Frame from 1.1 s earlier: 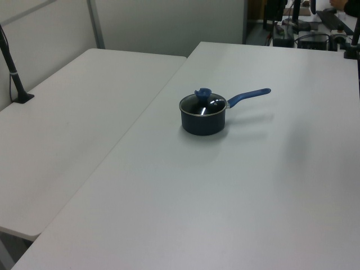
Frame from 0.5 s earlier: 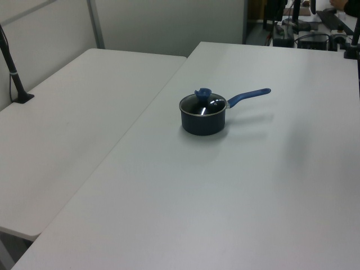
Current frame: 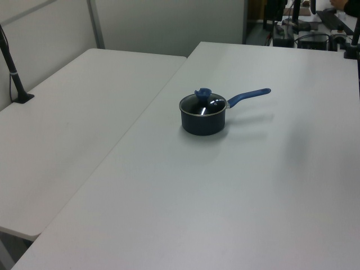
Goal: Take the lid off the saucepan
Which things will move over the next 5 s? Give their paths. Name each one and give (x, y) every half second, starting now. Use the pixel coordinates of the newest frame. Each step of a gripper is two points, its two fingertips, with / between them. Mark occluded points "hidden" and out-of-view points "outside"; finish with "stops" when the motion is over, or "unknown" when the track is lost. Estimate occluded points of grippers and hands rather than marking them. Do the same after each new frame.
glass lid with blue knob: (203, 103) (203, 103) (203, 103) (203, 103) (202, 103) (202, 103) (202, 103) (206, 95) (249, 67) (299, 88) (294, 114)
robot gripper: (264, 29)/(276, 29) (262, 34)/(273, 33) (239, 53)/(254, 50) (194, 82)/(217, 80) (187, 92)/(210, 90) (188, 92)/(211, 89) (190, 101)/(211, 95) (202, 94)/(214, 88) (247, 65)/(246, 58) (300, 87)/(298, 78) (294, 111)/(294, 103)

